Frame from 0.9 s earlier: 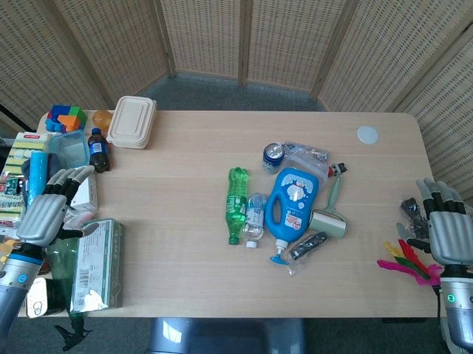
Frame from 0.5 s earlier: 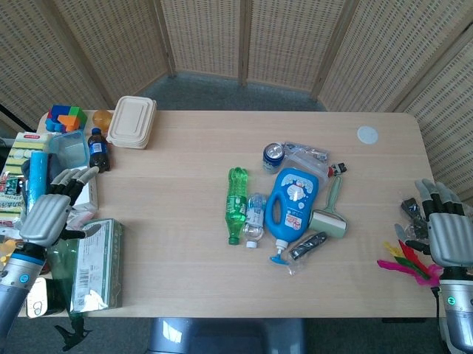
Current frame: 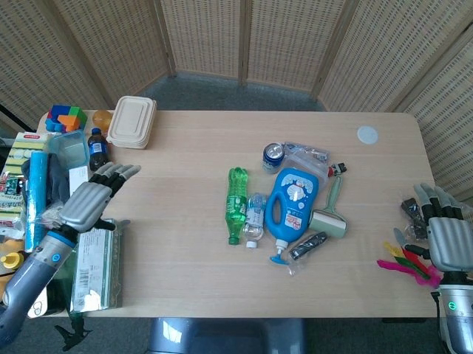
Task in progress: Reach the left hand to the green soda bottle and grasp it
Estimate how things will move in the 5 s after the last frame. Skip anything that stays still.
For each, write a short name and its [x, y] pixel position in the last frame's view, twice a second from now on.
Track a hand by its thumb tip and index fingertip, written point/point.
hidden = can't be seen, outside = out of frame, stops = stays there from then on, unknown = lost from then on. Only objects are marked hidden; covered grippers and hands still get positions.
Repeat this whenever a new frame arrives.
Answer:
green soda bottle: [236, 204] [236, 204] [236, 204] [236, 204] [236, 208] [229, 213] [227, 216] [230, 216] [235, 213] [236, 191] [235, 171]
left robot hand: [130, 221]/[140, 167] [179, 218]/[203, 175] [206, 216]/[234, 181] [223, 214]/[249, 182] [225, 217]/[251, 187] [213, 221]/[239, 191] [209, 222]/[234, 194] [215, 220]/[237, 196] [219, 216]/[238, 195] [219, 195]/[235, 172] [217, 176]/[231, 151]
right robot hand: [395, 229]/[415, 185] [401, 232]/[423, 188] [406, 231]/[429, 187] [410, 230]/[435, 187] [412, 231]/[438, 187] [411, 230]/[436, 185] [411, 230]/[436, 185] [415, 232]/[442, 187] [416, 233]/[443, 188] [408, 232]/[433, 187] [401, 231]/[424, 186]

